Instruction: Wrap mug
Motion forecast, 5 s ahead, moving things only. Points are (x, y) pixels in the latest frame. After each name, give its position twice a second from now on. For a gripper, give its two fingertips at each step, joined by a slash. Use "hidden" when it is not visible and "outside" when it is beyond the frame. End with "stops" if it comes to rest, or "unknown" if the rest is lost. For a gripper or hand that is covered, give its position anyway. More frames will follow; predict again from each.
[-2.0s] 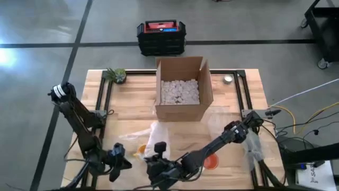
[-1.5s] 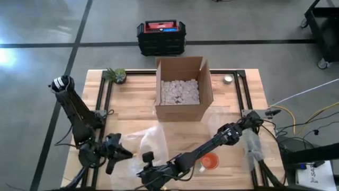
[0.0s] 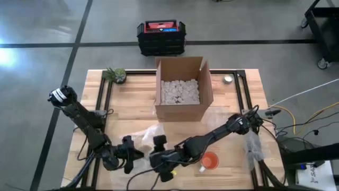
left gripper: (145, 156)/(144, 154) (145, 157)/(145, 154) (140, 165)/(140, 162) (137, 160)/(136, 157) (142, 156)/(142, 153) (144, 156)/(143, 153) (144, 158)/(143, 154) (145, 155)/(143, 152) (146, 155)/(145, 153) stops
right gripper: (147, 159)/(148, 157) (143, 159)/(145, 155) (140, 155)/(141, 151) (139, 154)/(141, 150) (139, 154)/(141, 150) (140, 155)/(141, 151) (140, 156)/(141, 152) (139, 155)/(141, 151) (140, 154)/(141, 151) (144, 152)/(145, 150) (148, 151)/(149, 149)

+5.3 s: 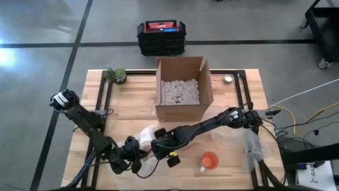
left gripper: (148, 155)/(147, 153) (147, 156)/(146, 153) (145, 161)/(144, 158) (146, 167)/(144, 162) (147, 153)/(145, 150) (147, 154)/(146, 151) (147, 155)/(146, 152) (147, 157)/(146, 153) (145, 150)/(144, 146) (151, 153)/(150, 150) (151, 154)/(150, 151)
right gripper: (150, 151)/(151, 148) (145, 154)/(146, 150) (144, 155)/(145, 152) (144, 155)/(145, 152) (144, 154)/(144, 150) (144, 155)/(145, 151) (145, 157)/(146, 153) stops

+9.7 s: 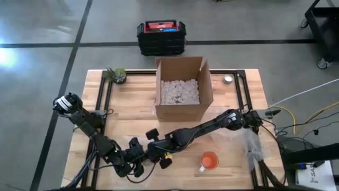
left gripper: (150, 157)/(148, 154) (150, 157)/(148, 154) (148, 158)/(146, 153) (146, 158)/(144, 152) (144, 156)/(143, 150) (144, 152)/(144, 148) (149, 156)/(147, 152) (150, 156)/(148, 153) (149, 156)/(148, 153) (149, 158)/(147, 155) (150, 159)/(148, 155)

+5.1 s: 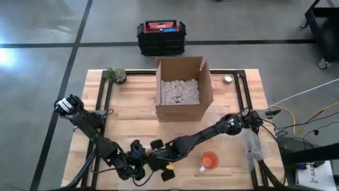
right gripper: (147, 161)/(147, 157) (143, 159)/(144, 155) (145, 158)/(145, 154) (146, 156)/(147, 153) (145, 155)/(146, 152) (145, 155)/(145, 152) (144, 155)/(144, 151) (144, 154)/(144, 150) (145, 152)/(145, 149) (146, 154)/(146, 151) (147, 156)/(147, 153)

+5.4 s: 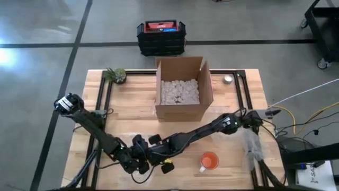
left gripper: (154, 153)/(153, 151) (154, 154)/(153, 151) (155, 154)/(153, 151) (154, 154)/(152, 151) (152, 154)/(150, 151) (143, 157)/(143, 154) (128, 164)/(129, 161) (128, 161)/(130, 156) (135, 162)/(133, 154) (145, 157)/(144, 152) (153, 153)/(152, 151)
right gripper: (147, 157)/(148, 154) (151, 157)/(151, 154) (154, 157)/(155, 154) (157, 157)/(157, 154) (158, 156)/(159, 154) stops

